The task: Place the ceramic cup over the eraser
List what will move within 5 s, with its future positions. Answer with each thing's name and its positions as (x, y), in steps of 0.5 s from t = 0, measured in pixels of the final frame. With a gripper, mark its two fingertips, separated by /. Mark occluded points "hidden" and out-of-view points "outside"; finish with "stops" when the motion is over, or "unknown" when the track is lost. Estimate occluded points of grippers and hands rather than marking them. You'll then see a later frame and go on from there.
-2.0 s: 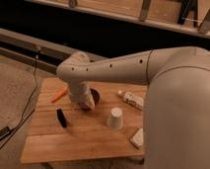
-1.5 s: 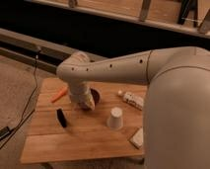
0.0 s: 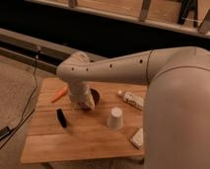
white ceramic cup: (116, 119) (116, 119) (116, 119) (116, 119) (116, 119) (116, 119) (116, 119) (114, 119) (113, 119) (110, 117) (104, 114)
robot's right gripper: (73, 111)/(94, 108) (73, 111)/(94, 109) (84, 110)/(104, 109) (96, 108)/(115, 108) (105, 111)/(125, 111) (106, 114)/(126, 115) (108, 114)/(127, 116) (106, 116)/(123, 117) (110, 117)/(115, 117) (110, 114)/(111, 114) (104, 110)/(105, 110)

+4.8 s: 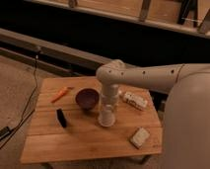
white ceramic cup: (107, 116) (97, 112) (84, 109) (71, 111) (63, 112) (59, 111) (61, 112) (61, 113) (61, 117) (61, 120) (62, 121)
robot's right gripper: (107, 112)/(108, 112) (96, 107)/(98, 107) (82, 104)/(84, 103) (67, 107)/(68, 106) (58, 107)/(60, 106) (56, 106)/(58, 105) (58, 107)/(59, 106) (59, 108)/(61, 107) (58, 112)/(60, 111) (59, 115)/(60, 114) (59, 117)/(60, 116)

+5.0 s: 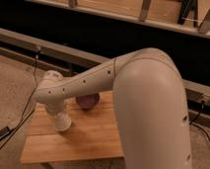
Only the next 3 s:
robot's right gripper: (59, 117)/(60, 116) (60, 118)/(61, 117) (60, 120)/(62, 118) (54, 125)/(67, 114) (51, 127)/(70, 111) (51, 127)/(70, 111) (50, 124)/(70, 107)

